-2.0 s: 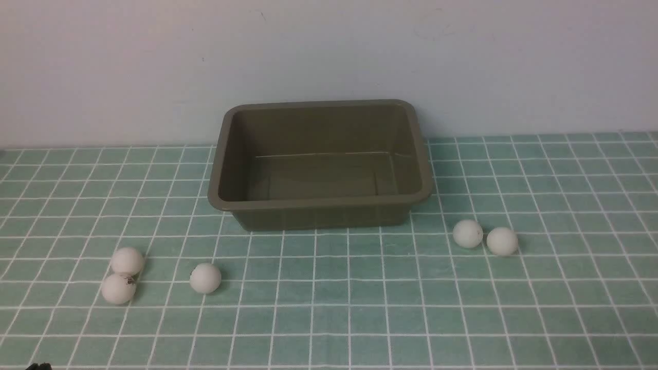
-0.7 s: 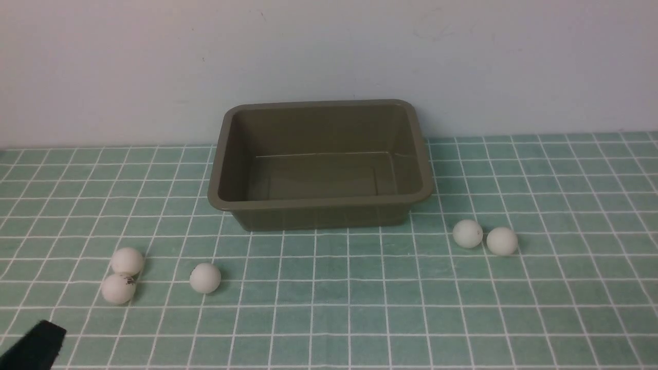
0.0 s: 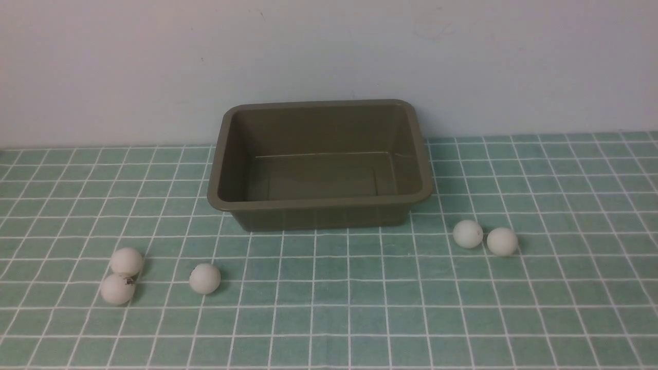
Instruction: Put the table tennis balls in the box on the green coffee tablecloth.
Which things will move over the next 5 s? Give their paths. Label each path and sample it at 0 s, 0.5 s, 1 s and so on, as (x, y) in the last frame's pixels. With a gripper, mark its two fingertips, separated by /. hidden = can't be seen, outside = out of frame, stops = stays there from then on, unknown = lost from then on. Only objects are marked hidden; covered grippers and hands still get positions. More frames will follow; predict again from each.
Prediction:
white table tennis ball: (503, 242) (503, 242) (503, 242) (503, 242) (503, 242) hidden hidden hidden (357, 185) (344, 171) (331, 164)
robot's left gripper: outside (64, 280)/(65, 280) (64, 298)/(66, 298) stops
robot's right gripper: outside outside (551, 203)/(552, 202) (507, 230)/(531, 205) (494, 257)/(515, 233) (491, 183)/(507, 168) (381, 126)/(398, 115) (350, 162)/(374, 148) (487, 114)/(522, 92) (463, 203)/(488, 183) (454, 236)/(477, 218)

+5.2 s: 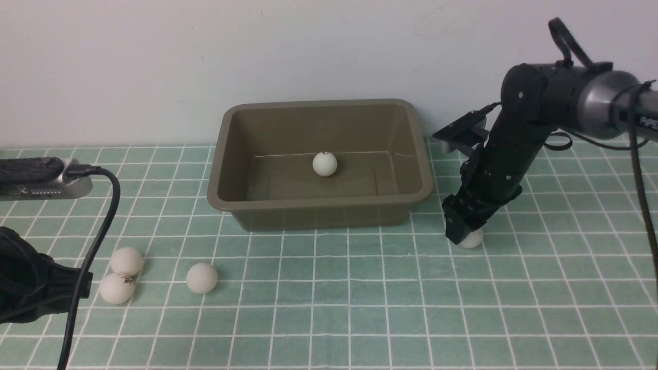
white table tennis ball: (468, 233) hidden hidden hidden (361, 170) (351, 157) (338, 155) stops
white table tennis ball: (117, 289) (117, 289) (117, 289) (117, 289) (117, 289) (116, 290) (112, 294) (178, 265) (244, 236) (311, 207) (320, 191)
robot's left gripper: (68, 300)/(69, 300) (68, 300)/(69, 300) (68, 287)/(70, 287) (60, 253)/(75, 254) (74, 269)/(120, 270) (92, 278)/(134, 278) (103, 301)/(131, 300) (133, 178)/(159, 177) (298, 150)/(320, 158) (279, 139)/(309, 154) (61, 178)/(107, 183)
robot's right gripper: (457, 241)/(474, 227) (470, 191)/(486, 177) (357, 122)/(373, 110) (345, 163)/(368, 144) outside outside outside outside outside outside outside

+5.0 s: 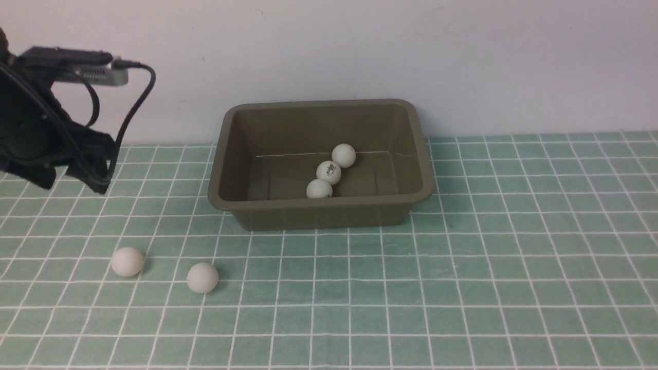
white table tennis ball: (320, 191) (322, 192) (324, 192) (326, 193) (323, 194) (321, 194) (327, 194) (349, 192) (360, 185) (355, 172) (354, 172)
white table tennis ball: (126, 262) (126, 262) (126, 262) (126, 262) (140, 206) (204, 156) (276, 170) (264, 185) (261, 183) (262, 185) (261, 191)
robot's left gripper: (61, 178)/(107, 183) (116, 243)/(154, 242) (111, 259)/(147, 259) (115, 260)/(139, 261) (114, 205)/(139, 205) (254, 137)/(275, 141) (281, 152)/(309, 165) (207, 146)/(238, 161) (173, 254)/(202, 273) (194, 257)/(222, 275) (194, 288)/(215, 301)

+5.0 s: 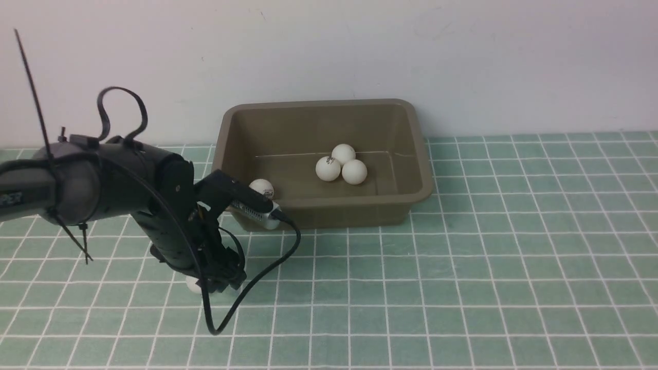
white table tennis ball: (354, 172) (350, 176) (347, 179) (354, 175) (364, 170) (363, 172) (349, 180) (341, 183) stops
white table tennis ball: (261, 191) (262, 191) (261, 190) (270, 186) (282, 180) (300, 184) (322, 195) hidden (344, 207) stops
white table tennis ball: (202, 277) (182, 274) hidden hidden hidden hidden hidden hidden hidden hidden hidden
robot's left gripper: (194, 288)/(215, 301) (238, 148)/(261, 161) (267, 138)/(298, 155) (212, 94)/(212, 94) (142, 263)/(142, 263) (123, 262)/(123, 262) (5, 299)/(5, 299) outside outside outside outside

